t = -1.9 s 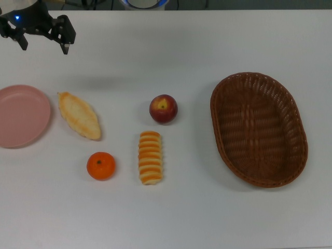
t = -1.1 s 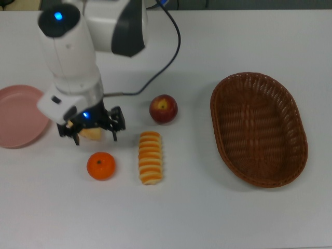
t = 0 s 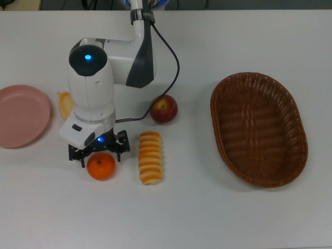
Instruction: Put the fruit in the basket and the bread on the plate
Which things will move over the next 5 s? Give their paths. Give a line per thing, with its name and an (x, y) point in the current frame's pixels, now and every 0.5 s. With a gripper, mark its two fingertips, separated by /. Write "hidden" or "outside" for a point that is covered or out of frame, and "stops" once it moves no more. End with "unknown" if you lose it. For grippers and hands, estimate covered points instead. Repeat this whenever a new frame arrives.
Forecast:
orange mandarin: (101, 166) (98, 168) (131, 169) (235, 126) (245, 113) (244, 119) stops
striped bread roll: (150, 158) (150, 158) (150, 158) (150, 158) (150, 158) (150, 158) (150, 158) (150, 158) (140, 158) (105, 149) (31, 119)
gripper: (85, 165)/(117, 160) (83, 166)/(110, 163) (113, 167)/(141, 166) (221, 125)/(245, 119) (233, 110)/(255, 103) (211, 110)/(238, 104) (145, 137)/(177, 136) (138, 155)/(164, 154) (138, 157)/(149, 157) (98, 147)/(104, 148) (15, 113)/(20, 116)

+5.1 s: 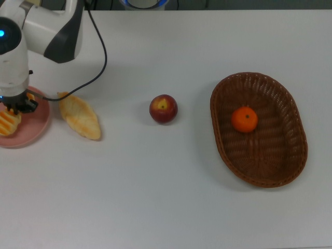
red apple: (163, 109) (163, 109) (163, 109) (163, 109) (163, 111) (164, 118) (168, 121) (223, 105) (258, 131) (256, 141) (251, 144)
gripper: (11, 110)/(16, 112) (4, 108)/(22, 116) (60, 112)/(94, 120) (142, 92)/(173, 91) (156, 99)/(183, 95) (145, 116)/(171, 113) (151, 119)/(176, 117) (204, 105)/(231, 100) (239, 134)/(263, 127) (236, 143)/(261, 135) (219, 124)/(251, 120)

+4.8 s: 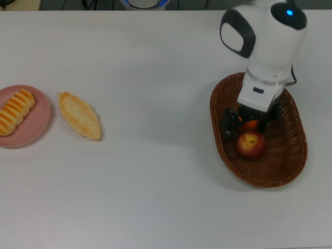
pale oval bread: (79, 116) (79, 116) (79, 116) (78, 116) (75, 116) (72, 117) (44, 106) (21, 98) (12, 99) (18, 104) (20, 104)
gripper: (230, 137)/(260, 131) (155, 96)/(188, 95) (65, 93)/(98, 94) (64, 109)/(94, 108) (67, 110)/(83, 110) (74, 111)/(76, 111) (51, 104)/(54, 104) (25, 97)/(28, 97) (16, 96)/(19, 97) (6, 95)/(24, 98) outside/(34, 100)

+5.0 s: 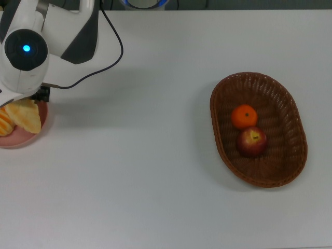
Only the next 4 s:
gripper: outside/(34, 100) (42, 98)/(77, 102) (72, 78)/(109, 80) (72, 67)/(110, 68) (75, 68)/(112, 69) (73, 69)/(110, 69) (72, 67)/(109, 68) (74, 67)/(111, 67) (69, 64)/(106, 65)

